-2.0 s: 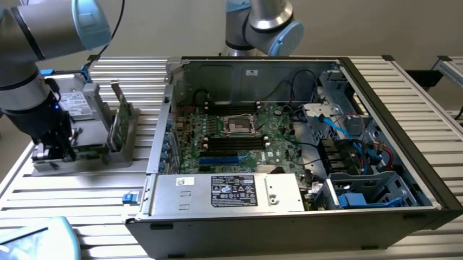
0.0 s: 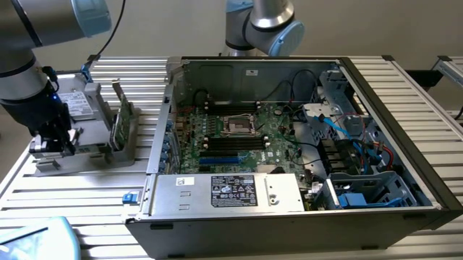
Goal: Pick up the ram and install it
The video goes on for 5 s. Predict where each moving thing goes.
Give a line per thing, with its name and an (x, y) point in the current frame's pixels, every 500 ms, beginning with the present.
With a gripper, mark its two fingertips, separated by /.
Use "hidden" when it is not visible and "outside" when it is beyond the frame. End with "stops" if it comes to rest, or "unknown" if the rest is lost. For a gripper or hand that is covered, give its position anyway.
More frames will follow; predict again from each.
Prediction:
green RAM stick: (68, 152) (64, 148) (62, 143) (63, 136) (66, 131) (69, 126) (74, 121) (80, 117) (87, 113) (94, 110) (101, 107)
gripper: (69, 152)/(68, 153) (67, 147)/(67, 149) (66, 142)/(66, 144) (68, 137)/(68, 138) (73, 132)/(72, 133) (77, 127)/(76, 128) (81, 122)/(80, 124) (86, 118)/(86, 119) (92, 113)/(92, 115) (99, 109)/(98, 111) (108, 107)/(107, 109)

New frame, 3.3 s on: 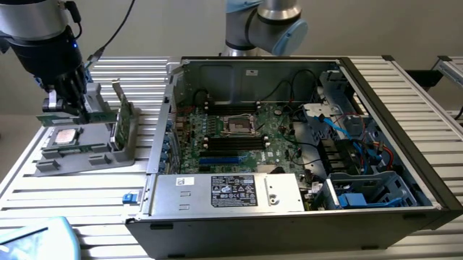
green RAM stick: (77, 118) (84, 115) (92, 112) (99, 109) (106, 105) (115, 102) (125, 99) (134, 95) (149, 94) (162, 93) (175, 93)
gripper: (84, 119)/(83, 121) (90, 115)/(89, 117) (96, 110)/(95, 112) (104, 108)/(104, 109) (113, 106)/(113, 108) (121, 102)/(120, 103) (130, 98)/(130, 100) (141, 97)/(141, 99) (154, 96)/(154, 98) (166, 96)/(166, 97) (179, 95)/(179, 97)

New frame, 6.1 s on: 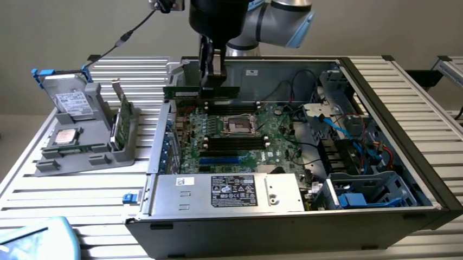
green RAM stick: (201, 92) (207, 91) (214, 91) (222, 91) (229, 91) (235, 92) (237, 93) (238, 95) (240, 97) (241, 99) (242, 101)
gripper: (206, 94)/(207, 96) (212, 93)/(212, 95) (217, 93)/(218, 94) (225, 92)/(225, 94) (232, 91)/(232, 93) (238, 92)/(239, 94) (240, 94)/(241, 95) (242, 95)/(242, 97) (243, 98)/(243, 99) (244, 99)/(244, 101) (244, 102)/(245, 103)

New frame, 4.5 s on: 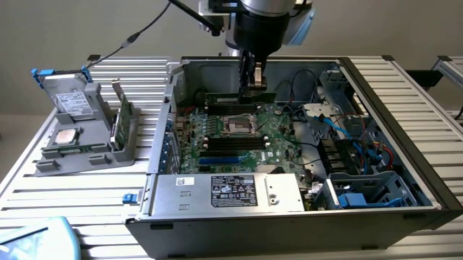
green RAM stick: (241, 99) (242, 101) (242, 103) (242, 104) (242, 105) (242, 107) (242, 108) (242, 108) (242, 108) (242, 109) (242, 112)
gripper: (244, 99)/(244, 101) (244, 102)/(245, 103) (245, 105)/(246, 106) (246, 107)/(246, 109) (245, 108)/(245, 109) (244, 108)/(245, 110) (244, 109)/(245, 111) (244, 109)/(245, 111) (244, 109)/(245, 111) (244, 110)/(244, 112) (244, 113)/(244, 115)

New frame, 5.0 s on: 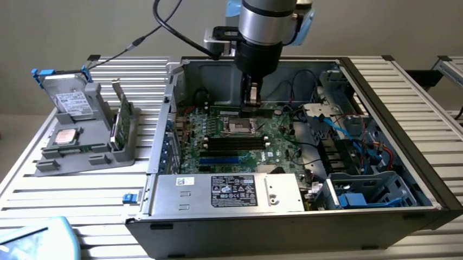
green RAM stick: (242, 112) (241, 116) (239, 119) (238, 122) (238, 125) (237, 128) (237, 130) (237, 133) (236, 135) stops
gripper: (244, 113)/(244, 115) (244, 116)/(244, 118) (243, 120)/(243, 121) (242, 123)/(242, 124) (240, 125)/(240, 127) (239, 128)/(240, 130) (239, 130)/(239, 132) (239, 133)/(239, 134) stops

